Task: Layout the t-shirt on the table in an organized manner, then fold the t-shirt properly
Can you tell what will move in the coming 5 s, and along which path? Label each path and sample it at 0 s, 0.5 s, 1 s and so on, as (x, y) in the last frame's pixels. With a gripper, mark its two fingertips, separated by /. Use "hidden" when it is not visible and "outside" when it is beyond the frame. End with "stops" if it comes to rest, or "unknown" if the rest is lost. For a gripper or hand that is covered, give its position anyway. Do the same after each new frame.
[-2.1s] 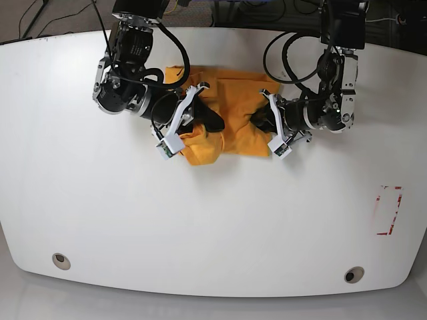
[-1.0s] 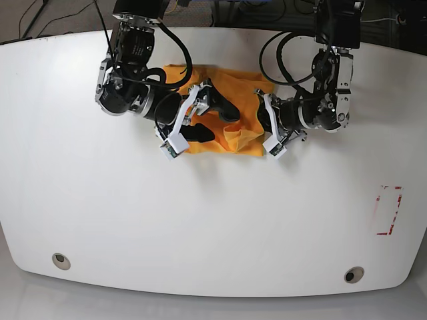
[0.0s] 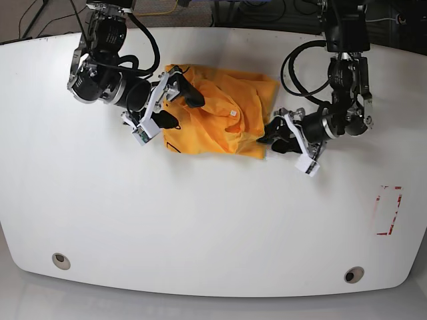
robot's left gripper: (273, 153)/(260, 145) (333, 174)/(320, 168) (352, 166)/(339, 161) (356, 153)/(343, 149) (356, 146)/(344, 141) (356, 141)/(343, 137) (356, 141)/(343, 137) (355, 141)/(342, 137) (349, 140)/(337, 136) stops
robot's right gripper: (200, 106)/(177, 123) (203, 105)/(181, 126) (226, 141)/(203, 165) (260, 114)/(242, 142) (257, 121)/(239, 145) (253, 132)/(249, 137) (267, 148)/(263, 153) (273, 156)/(247, 179) (283, 111)/(258, 148) (279, 127)/(258, 157) (267, 140)/(264, 144)

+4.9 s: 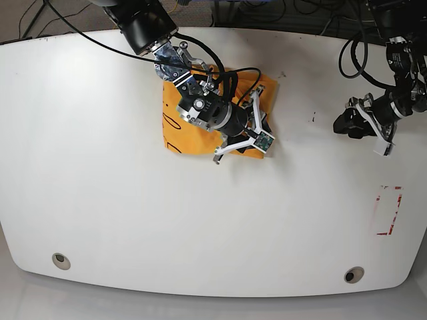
orange t-shirt: (218, 111) (218, 111) (219, 113) (223, 116) (223, 116) (223, 116) (223, 116) (223, 116) (223, 116) (224, 116) (230, 113)
robot's left gripper: (349, 140)/(337, 136) (349, 140)/(337, 136) (349, 140)/(336, 136) (346, 139)/(333, 134) (340, 137)/(327, 132) stops
robot's right gripper: (267, 137)/(261, 146) (257, 151)/(255, 154) (259, 168)/(256, 171) (276, 165)/(261, 180) (273, 143)/(242, 170) (256, 94)/(229, 119) (250, 86)/(224, 110) (241, 93)/(228, 105) (236, 100)/(235, 101) (246, 107)/(245, 108) (282, 104)/(281, 105)

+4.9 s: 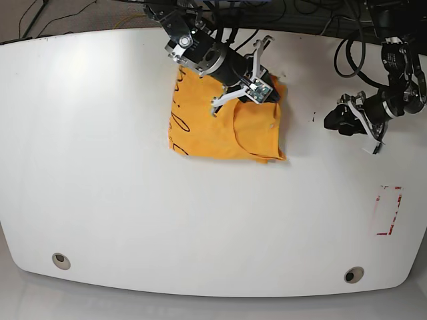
orange t-shirt: (228, 114) (240, 111) (240, 111) (240, 111) (240, 111) (241, 114) (244, 123) (247, 131) (249, 137) (249, 137) (245, 132)
robot's left gripper: (340, 136)/(327, 131) (340, 136)/(327, 131) (339, 137)/(327, 131) (318, 155)/(304, 143) (278, 130)/(270, 119) (267, 115)/(260, 106) (281, 145)/(275, 137) (276, 176)/(269, 168) (272, 184)/(265, 175) (270, 129)/(263, 120) (271, 125)/(265, 117)
robot's right gripper: (276, 102)/(276, 103) (290, 114)/(290, 115) (308, 105)/(285, 131) (261, 119)/(236, 141) (206, 144)/(200, 148) (204, 138)/(200, 141) (196, 118)/(193, 119) (200, 111)/(197, 113) (211, 133)/(207, 135) (221, 130)/(218, 132) (223, 113)/(220, 115)

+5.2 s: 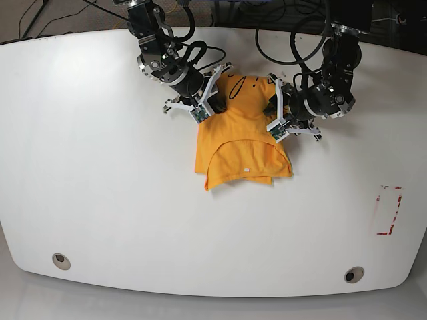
orange t-shirt: (244, 130) (244, 129) (244, 128) (244, 127) (289, 123) (340, 118) (374, 115) (396, 111) (413, 105) (418, 107) (418, 107)
robot's left gripper: (272, 125)/(265, 117) (273, 160)/(265, 151) (230, 198)/(220, 191) (211, 151)/(202, 145) (258, 140)/(251, 133) (315, 129)/(308, 122) (351, 128)/(344, 122) (379, 126)/(372, 121) (396, 123)/(389, 118) (389, 170)/(381, 164) (349, 167)/(338, 162)
robot's right gripper: (224, 112)/(221, 114) (214, 140)/(210, 142) (155, 153)/(151, 154) (111, 154)/(108, 155) (111, 153)/(108, 154) (113, 153)/(109, 154) (113, 153)/(109, 155) (113, 153)/(109, 154) (118, 151)/(114, 152) (121, 152)/(118, 153) (126, 138)/(122, 139)

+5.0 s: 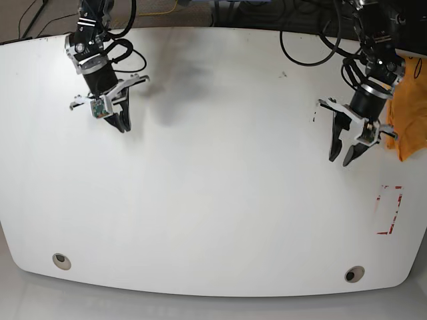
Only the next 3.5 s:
robot's left gripper: (348, 166)/(337, 162) (325, 95)/(314, 91) (310, 12)/(300, 8) outside outside (295, 2)/(288, 1) (301, 11)/(293, 11) (304, 9)/(296, 8)
robot's right gripper: (126, 135)/(122, 136) (119, 86)/(116, 86) (129, 29)/(126, 30) outside outside outside/(152, 0) (160, 9)/(157, 9) (163, 11)/(161, 11)

